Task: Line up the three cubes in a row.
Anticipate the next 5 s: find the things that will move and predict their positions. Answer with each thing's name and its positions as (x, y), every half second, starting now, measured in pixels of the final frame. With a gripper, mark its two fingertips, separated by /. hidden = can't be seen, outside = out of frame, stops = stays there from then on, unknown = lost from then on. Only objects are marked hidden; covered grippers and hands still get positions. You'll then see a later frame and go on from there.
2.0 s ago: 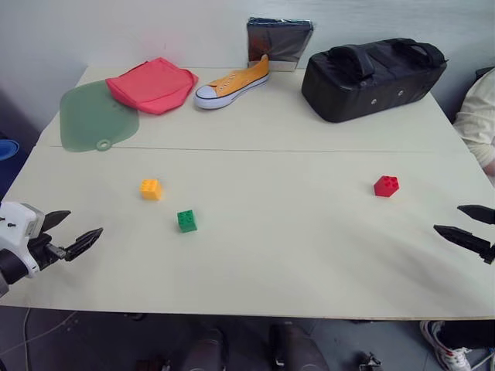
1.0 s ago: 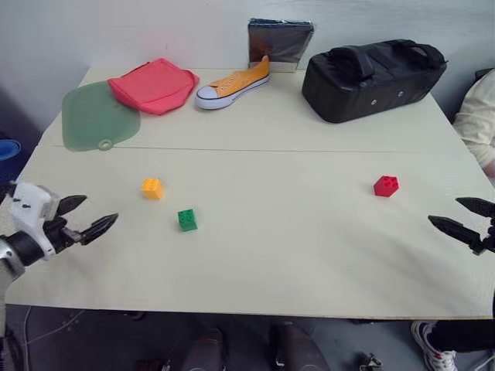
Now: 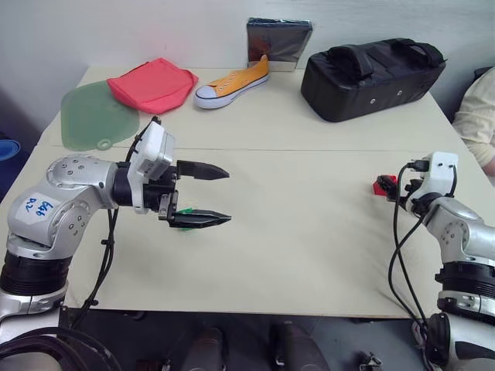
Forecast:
red cube: (386, 186) (386, 186) (359, 209) (333, 236) (323, 252) (323, 252) (323, 252) (326, 254) (327, 254) (327, 254) (331, 256)
green cube: (187, 220) (187, 220) (187, 220) (187, 220) (187, 220) (187, 220) (187, 220) (189, 219) (188, 219) (188, 219) (242, 224)
left gripper: (230, 175)/(232, 218) (230, 169)/(233, 212) (236, 180)/(235, 224) (242, 195)/(235, 243) (244, 200)/(234, 249) (239, 201)/(231, 248) (162, 213)/(180, 243) (149, 215)/(171, 241) (177, 201)/(186, 231) (189, 206)/(194, 225) (247, 214)/(249, 234)
right gripper: (408, 181)/(377, 178) (396, 176)/(373, 183) (352, 202)/(346, 217) (320, 229)/(322, 247) (311, 244)/(313, 262) (319, 231)/(322, 265) (332, 196)/(340, 240) (317, 195)/(330, 243) (310, 199)/(324, 252) (308, 194)/(319, 246) (312, 200)/(319, 249)

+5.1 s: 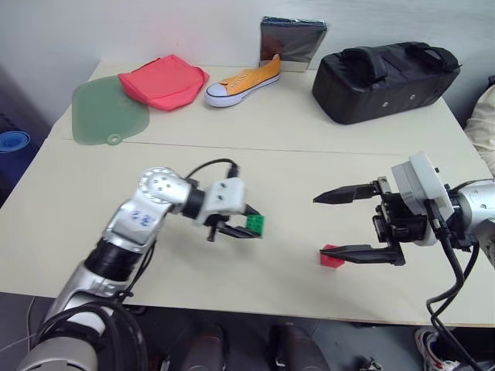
green cube: (254, 226) (281, 247) stops
yellow cube: (159, 185) (159, 185) (162, 184) (163, 183) (163, 183) (157, 185) (159, 185) (155, 186) (153, 187) (184, 203) (230, 235)
left gripper: (261, 215)/(261, 236) (286, 238)/(286, 258) (288, 241)/(288, 260) (279, 237)/(279, 266) (251, 167)/(258, 206) (146, 201)/(172, 224) (102, 216)/(136, 229) (144, 177)/(171, 187) (147, 178)/(170, 185) (187, 197)/(202, 209) (246, 233)/(246, 250)
right gripper: (313, 201)/(319, 250) (326, 223)/(330, 271) (332, 224)/(335, 273) (329, 220)/(333, 267) (321, 211)/(326, 257) (310, 201)/(317, 245) (308, 182)/(313, 224) (307, 179)/(309, 221) (309, 179)/(309, 220) (312, 188)/(312, 229) (316, 201)/(316, 244)

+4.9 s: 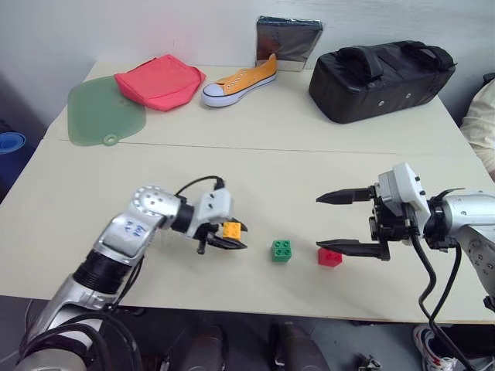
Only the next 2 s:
yellow cube: (231, 232) (226, 246) (227, 248) (228, 252) (228, 252)
left gripper: (247, 230)/(247, 247) (241, 243)/(241, 260) (245, 243)/(244, 263) (221, 226)/(217, 263) (194, 208)/(189, 247)
right gripper: (316, 200)/(316, 243) (319, 205)/(319, 247) (320, 200)/(319, 243) (326, 207)/(327, 250) (338, 220)/(343, 262)

